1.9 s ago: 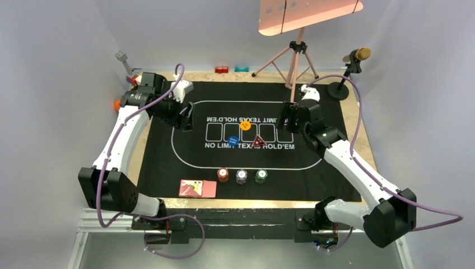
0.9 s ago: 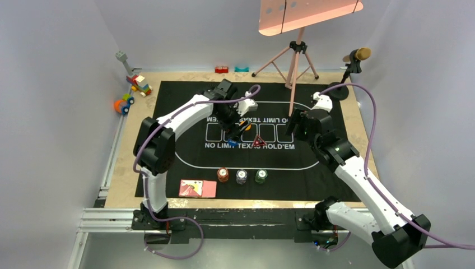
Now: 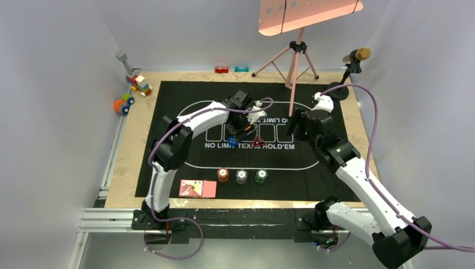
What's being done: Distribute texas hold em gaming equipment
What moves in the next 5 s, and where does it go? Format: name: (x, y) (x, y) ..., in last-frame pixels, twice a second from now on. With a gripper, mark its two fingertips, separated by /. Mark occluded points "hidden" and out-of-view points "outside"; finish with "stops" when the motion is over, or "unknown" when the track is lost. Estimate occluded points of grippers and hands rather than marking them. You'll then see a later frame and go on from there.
blue round button: (233, 140) (233, 140) (231, 140) (223, 141) (204, 142) (189, 142) stops
robot's left gripper: (234, 130)/(241, 141) (236, 133)/(241, 143) (235, 136)/(239, 141) (227, 136)/(230, 141) (205, 138)/(207, 143) (182, 141)/(184, 144) (180, 128)/(189, 135) (189, 129)/(197, 136) (187, 137)/(193, 143) (185, 137)/(190, 143) (178, 134)/(184, 139)
robot's right gripper: (287, 124)/(305, 127) (287, 124)/(305, 127) (288, 124)/(305, 127) (289, 123)/(305, 126) (288, 123)/(305, 126) (286, 123)/(302, 126) (253, 122)/(270, 122) (244, 126)/(255, 125) (240, 131)/(254, 129) (244, 130)/(252, 128) (237, 119)/(242, 117)

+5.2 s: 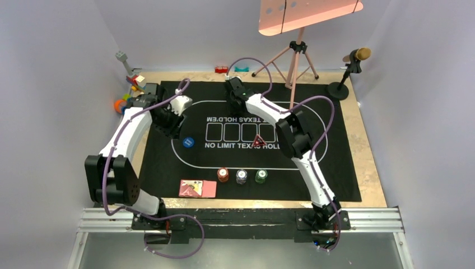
red and black triangular marker: (259, 142) (259, 142) hidden hidden (259, 142) (262, 144) (277, 158) (282, 162) hidden hidden hidden
robot's left gripper: (172, 133)/(179, 138) (168, 132)/(182, 139) (161, 130)/(179, 138) (161, 135)/(179, 143) (161, 136)/(179, 144) (161, 137)/(179, 145) (159, 136)/(177, 145) (160, 136)/(177, 146) (155, 136)/(174, 144) stops
robot's right gripper: (232, 112)/(237, 110) (231, 112)/(240, 110) (201, 142)/(210, 136) (235, 137)/(246, 133) (249, 134)/(261, 131) (258, 143)/(267, 141) (278, 153)/(284, 153) (281, 148)/(293, 148) (213, 161)/(228, 149) (213, 175)/(226, 164) (219, 176)/(227, 169)

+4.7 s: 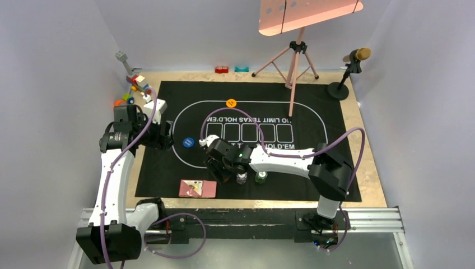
robot's right gripper: (217, 177)/(228, 167) (219, 175)/(226, 169) (210, 166)/(217, 160) (196, 158)/(202, 152) (191, 156)/(197, 150) (188, 154)/(203, 143) (200, 153)/(216, 139) (210, 175)/(224, 160) (215, 178)/(229, 164) (219, 178)/(228, 168) (220, 179)/(229, 168)

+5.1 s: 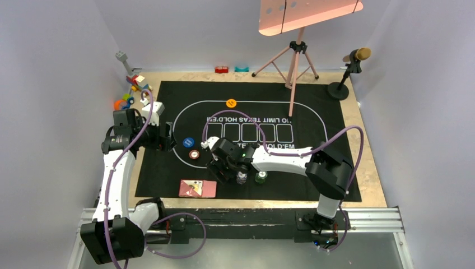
robot's right gripper: (219, 179)/(229, 167) (221, 176)/(227, 170) (219, 164)/(225, 158) (232, 103)/(240, 101) (232, 108)/(239, 106) (237, 115)/(244, 112) (235, 112)/(243, 110) (231, 112)/(247, 107) (215, 145)/(232, 133) (215, 174)/(229, 160) (219, 178)/(230, 167)

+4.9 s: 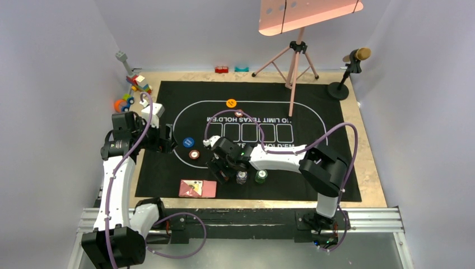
red poker chip stack: (224, 175) hidden hidden hidden hidden (295, 155) (295, 156) (295, 156) (295, 157) hidden hidden
robot's right gripper: (219, 179)/(231, 167) (220, 177)/(229, 168) (222, 175)/(228, 169) (233, 149)/(241, 145) (284, 137)/(293, 137) (293, 149)/(302, 151) (292, 152)/(300, 155) (288, 151)/(305, 156) (253, 142)/(273, 140) (229, 173)/(247, 162) (231, 180)/(246, 170)

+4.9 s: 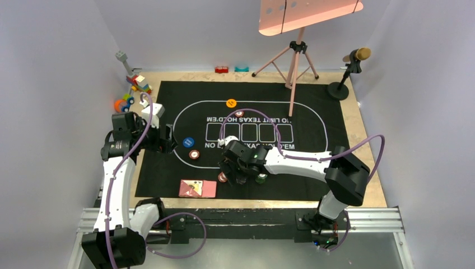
blue-grey poker chip stack: (241, 175) hidden hidden hidden hidden hidden hidden hidden (203, 143) stops
robot's right gripper: (231, 180)/(246, 169) (234, 177)/(243, 170) (235, 176)/(242, 171) (236, 174)/(243, 169) (215, 156)/(222, 150) (202, 144)/(209, 140) (199, 143)/(206, 139) (197, 143)/(204, 139) (194, 141)/(207, 135) (215, 143)/(232, 133) (231, 173)/(248, 163)

